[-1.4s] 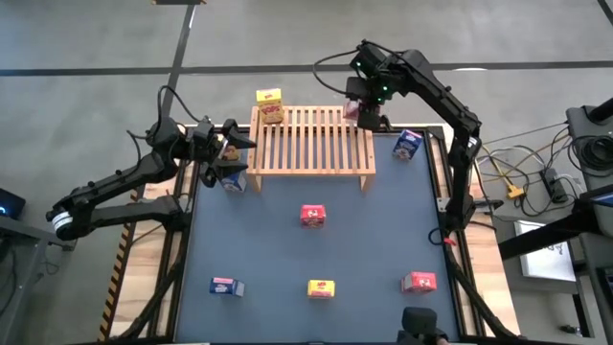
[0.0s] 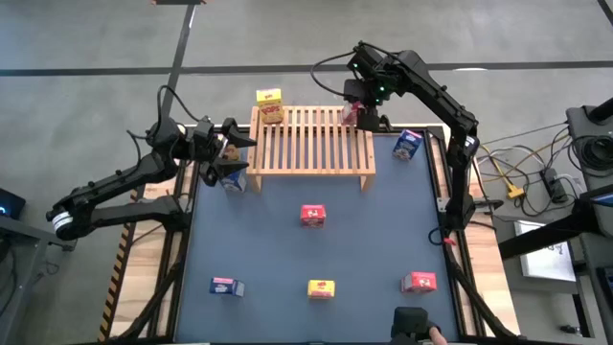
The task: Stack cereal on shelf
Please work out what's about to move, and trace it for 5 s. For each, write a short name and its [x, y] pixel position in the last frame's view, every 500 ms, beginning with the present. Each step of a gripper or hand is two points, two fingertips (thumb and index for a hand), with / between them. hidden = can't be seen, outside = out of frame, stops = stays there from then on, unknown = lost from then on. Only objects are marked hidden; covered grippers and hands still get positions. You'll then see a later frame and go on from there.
robot's right gripper: [358, 114]/[359, 101] [354, 111]/[355, 96] [354, 105]/[356, 89] [364, 94]/[369, 76] [372, 109]/[377, 93] [381, 117]/[387, 101] [400, 130]/[408, 117] [408, 142]/[415, 129] [403, 140]/[413, 125] [401, 141]/[411, 128] [403, 142]/[411, 130]

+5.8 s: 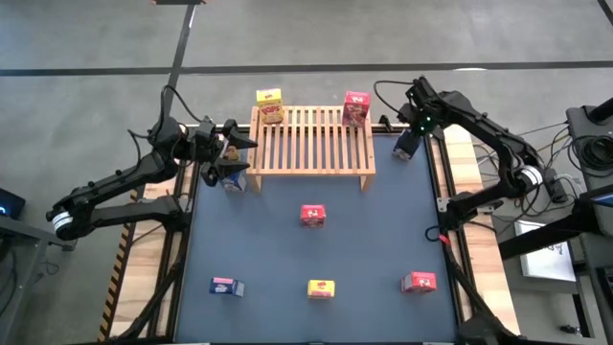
robot's left gripper: [258, 145]/[251, 164] [258, 146]/[250, 164] [258, 145]/[251, 164] [258, 145]/[251, 164] [258, 135]/[254, 152] [258, 133]/[257, 152] [230, 130]/[240, 143] [217, 149]/[227, 161] [217, 151]/[226, 163] [215, 149]/[224, 162] [216, 158]/[225, 171]
robot's right gripper: [406, 137]/[412, 129] [401, 140]/[411, 127] [404, 131]/[415, 118] [404, 130]/[415, 116] [397, 134]/[405, 118] [395, 123]/[404, 108] [391, 131]/[399, 115] [388, 135]/[396, 119] [388, 135]/[396, 120] [385, 141]/[393, 126] [382, 139]/[390, 123]

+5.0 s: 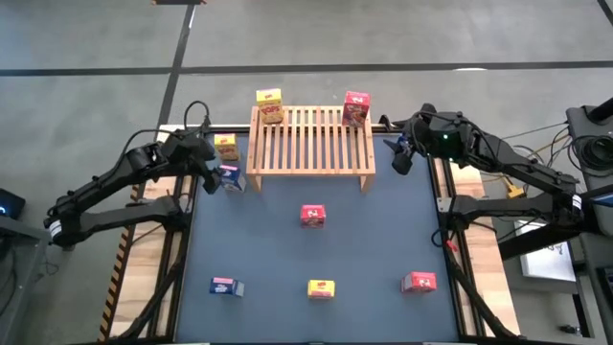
blue cereal box: [232, 178] [232, 178] [232, 178] [232, 178] [232, 178] [232, 178] [232, 178] [232, 177] [232, 163] [233, 149] [252, 134]
robot's left gripper: [216, 158]/[225, 171] [215, 151]/[227, 169] [221, 157]/[229, 177] [226, 153]/[231, 175] [227, 155]/[230, 177] [229, 161]/[231, 182] [229, 169]/[230, 186] [229, 171]/[229, 181] [228, 164]/[229, 172] [225, 143]/[227, 151] [241, 124]/[243, 132]

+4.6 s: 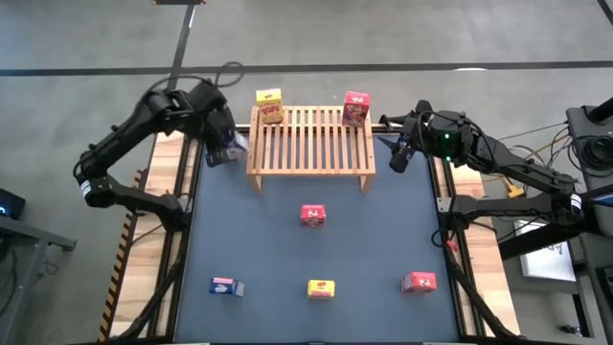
blue cereal box: [233, 147] [257, 131] [275, 133] [286, 136] [288, 140] [288, 140] [288, 141] [289, 141] [290, 141] [288, 139] [285, 135]
robot's left gripper: [225, 137]/[228, 145] [247, 125]/[249, 133] [267, 125]/[267, 133] [280, 130]/[280, 138] [281, 133]/[281, 141] [282, 135]/[281, 143] [282, 135]/[281, 143] [282, 135]/[281, 143] [281, 135]/[281, 144] [281, 132]/[280, 147] [267, 115]/[268, 138]
robot's right gripper: [377, 136]/[385, 119] [372, 138]/[378, 122] [334, 141]/[337, 123] [301, 142]/[303, 124] [281, 149]/[283, 129] [281, 151]/[282, 131] [281, 152]/[282, 132] [280, 153]/[280, 134] [280, 152]/[279, 140] [280, 151]/[279, 141] [282, 145]/[282, 135]

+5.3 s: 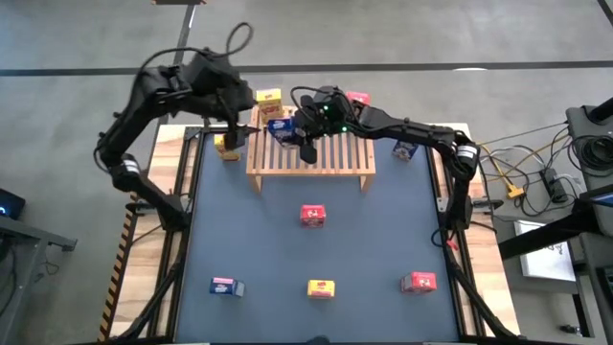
blue cereal box: [284, 132] [289, 128] [300, 123] [303, 123] stops
robot's left gripper: [256, 104]/[259, 129] [244, 105]/[249, 131] [243, 116]/[249, 141] [253, 120]/[260, 143] [259, 120]/[266, 143] [259, 120]/[266, 143] [259, 120]/[266, 143] [259, 120]/[266, 143] [259, 120]/[266, 143] [256, 118]/[263, 139] [258, 127]/[265, 145]
robot's right gripper: [283, 137]/[284, 128] [287, 135]/[288, 126] [295, 129]/[296, 120] [299, 127]/[301, 118] [298, 130]/[300, 121] [297, 133]/[300, 119] [292, 136]/[296, 118] [294, 134]/[297, 116] [302, 130]/[304, 112] [306, 122]/[309, 106] [302, 125]/[303, 111]

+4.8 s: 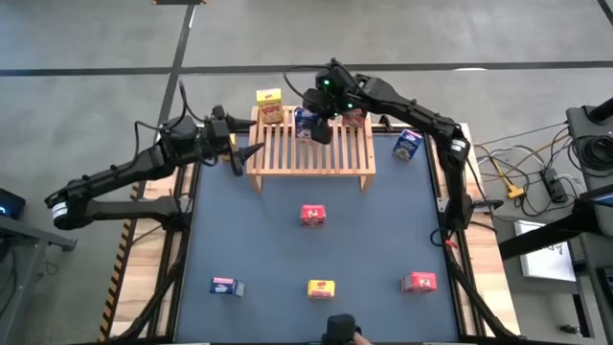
blue cereal box: [306, 124] [305, 122] [306, 117] [307, 112] stops
human hand: [348, 343]/[355, 333] [343, 343]/[349, 334] [344, 340]/[351, 326] [345, 335]/[352, 319] [344, 334]/[351, 316] [342, 331]/[349, 313] [341, 329]/[348, 311] [342, 329]/[350, 311] [346, 330]/[353, 312] [355, 336]/[361, 318] [364, 341]/[370, 324]
robot's left gripper: [257, 123]/[264, 142] [261, 134]/[267, 150] stops
robot's right gripper: [303, 125]/[305, 110] [301, 122]/[302, 111] [303, 116]/[303, 108] [305, 111]/[305, 103] [305, 111]/[305, 103] [306, 112]/[305, 104] [303, 115]/[302, 102] [304, 113]/[303, 101] [303, 114]/[303, 96] [304, 111]/[304, 92] [309, 107]/[309, 87]

